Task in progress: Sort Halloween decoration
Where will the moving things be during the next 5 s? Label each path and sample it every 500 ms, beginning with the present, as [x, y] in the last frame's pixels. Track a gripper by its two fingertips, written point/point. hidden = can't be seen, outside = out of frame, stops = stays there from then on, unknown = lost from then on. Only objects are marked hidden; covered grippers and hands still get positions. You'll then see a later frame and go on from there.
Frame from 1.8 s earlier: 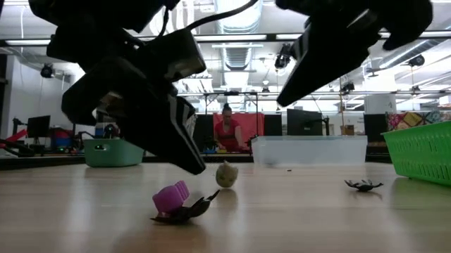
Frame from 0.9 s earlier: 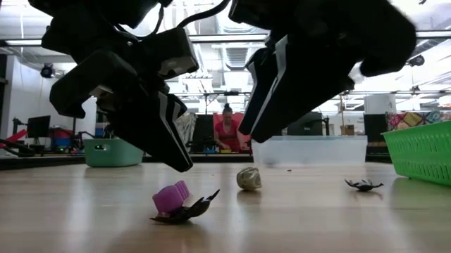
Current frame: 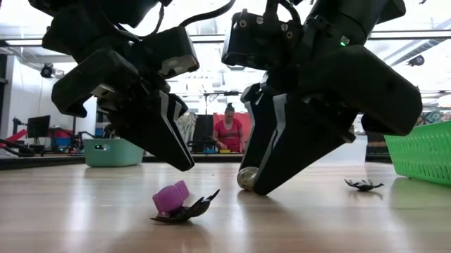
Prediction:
small beige toy skull: [249, 179] [247, 179] [242, 179] [238, 179] [235, 179] [235, 179] [235, 179] [233, 178] [242, 167] [260, 160] [289, 155]
robot's left gripper: [189, 166]/[188, 167] [190, 166]/[188, 167] [192, 164]/[190, 165] [184, 168]/[182, 169] [172, 113]/[170, 112] [171, 104]/[169, 103] [172, 103]/[170, 103] [173, 103]/[171, 103] [173, 104]/[171, 103] [171, 104]/[169, 104] [167, 106]/[165, 106]
robot's right gripper: [258, 196]/[245, 180] [254, 193]/[244, 184] [251, 189]/[244, 183] [249, 153]/[240, 149] [242, 147]/[218, 135] [251, 191]/[223, 174] [245, 197]/[227, 190] [240, 195]/[233, 192] [244, 173]/[238, 172] [272, 155]/[267, 155] [294, 155]/[288, 155]

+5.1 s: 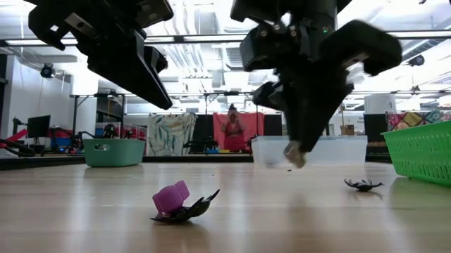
small beige toy skull: [295, 155] [372, 102] [416, 119] hidden hidden hidden hidden hidden hidden hidden hidden
robot's left gripper: [167, 106]/[165, 106] [167, 106]/[165, 105] [173, 102]/[171, 101] [202, 72]/[201, 71] [257, 42]/[257, 39] [305, 66]/[310, 61] [368, 111]/[389, 113] [348, 145]/[362, 151] [364, 151]/[382, 157] [358, 156]/[374, 162] [345, 171]/[360, 178]
robot's right gripper: [303, 151]/[297, 152] [370, 85]/[364, 88] [430, 112]/[422, 114] [401, 90]/[390, 97] [368, 32]/[359, 40] outside/[354, 7] [357, 0]/[352, 9] [358, 8]/[353, 16] stops

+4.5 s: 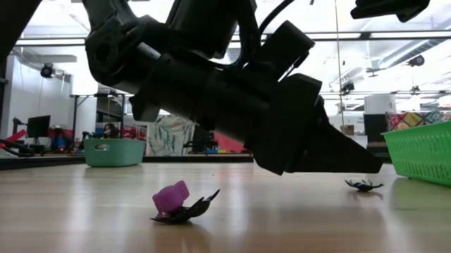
black plastic spider: [364, 186] [364, 184] [364, 183] [365, 181] [367, 180] [368, 178] [362, 167] [335, 141] [291, 111] [275, 111] [270, 152]
robot's left gripper: [358, 156]/[374, 162] [345, 171]/[360, 178] [345, 174]/[356, 179] [350, 173]/[355, 175] [350, 172]/[354, 173] [353, 171]/[353, 171] [351, 149]/[351, 149] [333, 121]/[333, 121] [289, 94]/[289, 94] [268, 105]/[268, 105] [266, 116]/[268, 117]
robot's right gripper: [357, 6]/[352, 15] [357, 6]/[352, 15] [357, 6]/[352, 15] [357, 6]/[352, 15] [357, 6]/[352, 15] [357, 6]/[352, 15] [357, 6]/[352, 15] [357, 6]/[352, 14] outside/[352, 6] outside/[350, 5] outside/[350, 5]

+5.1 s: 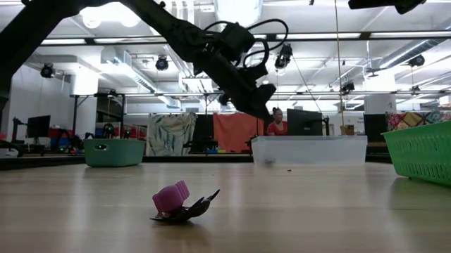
purple toy candy: [171, 197] [171, 197] [171, 197] [171, 197] [171, 197] [171, 197] [171, 197] [168, 197] [166, 197] [170, 196] [177, 187]
black plastic spider: [185, 210] [185, 210] [185, 210] [185, 210] [185, 210] [185, 210] [185, 210] [185, 211] [184, 212] [179, 211] [170, 207]
robot's left gripper: [265, 117]/[268, 117] [270, 97]/[274, 98] [249, 90]/[250, 91] [210, 102]/[204, 102] [138, 104]/[129, 102] [167, 128]/[143, 130] [176, 153]/[117, 173] [187, 183]/[129, 210] [184, 192]/[146, 212] [183, 194]/[169, 202] [180, 185]/[180, 185]

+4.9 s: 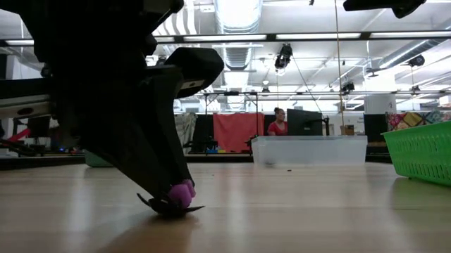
purple toy candy: [180, 195] [163, 155] [146, 116] hidden hidden hidden hidden hidden hidden hidden hidden
robot's left gripper: [179, 192]/[178, 192] [167, 136]/[167, 136] [154, 92]/[154, 92] [130, 111]/[130, 111] [121, 134]/[121, 134] [114, 140]/[117, 143] [143, 116]/[147, 115] [175, 72]/[174, 63] [187, 54]/[177, 36] [195, 113]/[174, 95] [200, 152]/[181, 143]
robot's right gripper: outside/[345, 7] outside/[345, 7] outside/[345, 7] outside/[345, 7] outside/[345, 7] outside/[345, 7] [335, 9]/[334, 19] [333, 21]/[332, 30] [338, 22]/[334, 30] [344, 21]/[339, 31] [357, 32]/[350, 44]

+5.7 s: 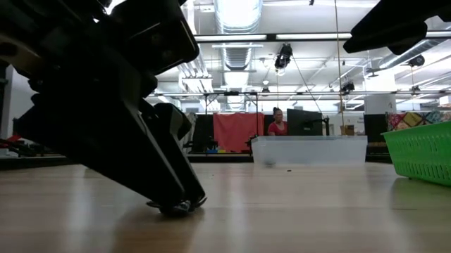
black plastic spider: [176, 207] [188, 195] [181, 195] [175, 209] [174, 209] [174, 209] [174, 209] [180, 201] stops
robot's left gripper: [193, 205]/[174, 207] [183, 210]/[174, 211] [177, 202]/[171, 202] [207, 138]/[203, 136] [179, 139]/[172, 136] [163, 143]/[155, 141] [155, 183]/[147, 184] [168, 208]/[162, 211] [166, 215]/[160, 218] stops
robot's right gripper: [354, 38]/[347, 49] [353, 35]/[346, 47] [352, 34]/[345, 46] [352, 32]/[345, 44] [343, 21]/[335, 35] [302, 15]/[295, 32] outside/[244, 11] [241, 80]/[235, 90] [222, 198]/[217, 177] [198, 221]/[191, 193] [195, 216]/[194, 214]

